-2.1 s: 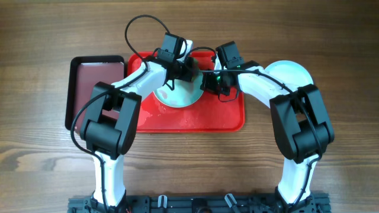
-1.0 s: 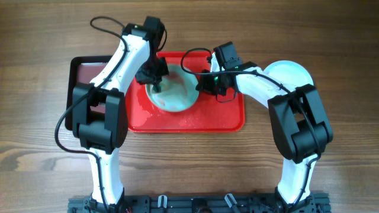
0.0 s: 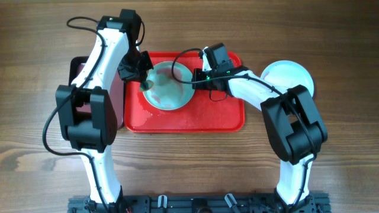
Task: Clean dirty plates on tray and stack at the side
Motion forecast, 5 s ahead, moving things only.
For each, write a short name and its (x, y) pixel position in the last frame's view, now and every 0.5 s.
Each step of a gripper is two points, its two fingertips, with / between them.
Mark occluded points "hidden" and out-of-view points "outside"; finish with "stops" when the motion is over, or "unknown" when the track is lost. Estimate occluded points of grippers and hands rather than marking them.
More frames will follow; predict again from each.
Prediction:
light blue plate: (169, 86) (181, 80) (185, 77) (189, 69) (183, 73) (176, 81) (179, 86) (190, 87) (214, 74) (217, 63) (220, 59)
yellow-green sponge: (144, 83) (158, 101) (166, 102) (172, 95) (175, 76) (161, 71) (147, 76) (142, 80) stops
robot's left gripper: (144, 81)/(144, 81) (157, 98)/(157, 98) (164, 100)/(164, 100) (169, 90)/(169, 90) (178, 74)/(178, 74) (159, 61)/(159, 61) (139, 76)/(139, 76) stops
robot's right gripper: (193, 81)/(194, 81) (203, 80)/(203, 80) (207, 78)/(207, 78) (208, 80)/(208, 80) (208, 79)/(208, 79) (199, 85)/(201, 87) (195, 88)/(196, 89) (216, 88)/(216, 88) (244, 73)/(244, 73) (237, 63)/(237, 63) (237, 53)/(237, 53)

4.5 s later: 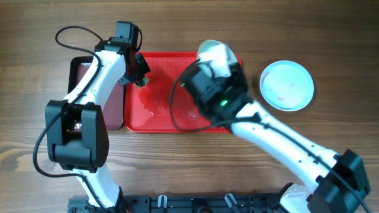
light blue plate: (217, 63) (220, 59) (223, 55) (221, 55) (205, 73) (245, 75) (288, 75) (286, 81) (284, 85) stops
yellow-green sponge: (142, 80) (142, 80) (142, 80) (142, 80) (142, 80) (142, 80) (142, 80) (141, 81) (140, 82) (105, 80) (103, 94)
robot's left gripper: (138, 76)/(138, 76) (138, 77)/(138, 77) (138, 77)/(138, 77) (138, 77)/(138, 77) (138, 77)/(138, 77) (138, 77)/(138, 77) (138, 77)/(138, 77) (137, 78)/(138, 78) (137, 79)/(137, 79) (105, 75)/(105, 75) (88, 90)/(116, 86)
robot's right gripper: (237, 63)/(237, 63) (237, 53)/(237, 53) (237, 52)/(237, 52) (236, 52)/(236, 52) (220, 78)/(221, 78) (278, 65)/(278, 65) (314, 87)/(314, 87) (309, 94)/(309, 95) (295, 91)/(312, 100) (244, 71)/(263, 75) (237, 73)/(261, 75)

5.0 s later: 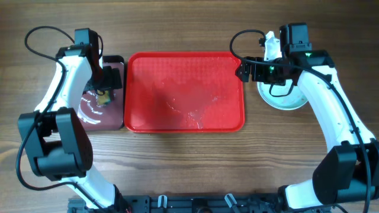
robot's left gripper: (87, 91)/(116, 86) (84, 61)/(117, 57) (85, 62)/(118, 58) (86, 62)/(118, 58) (86, 62)/(119, 58) (86, 62)/(119, 58) (86, 62)/(119, 58) (85, 62)/(118, 58) (63, 59)/(104, 55) (90, 109)/(123, 108) (94, 113)/(126, 112)
robot's right gripper: (236, 73)/(261, 75) (248, 59)/(277, 58) (267, 70)/(294, 81) (284, 62)/(312, 72) (270, 98)/(297, 98) (261, 109)/(287, 108) (253, 114)/(283, 106) stops

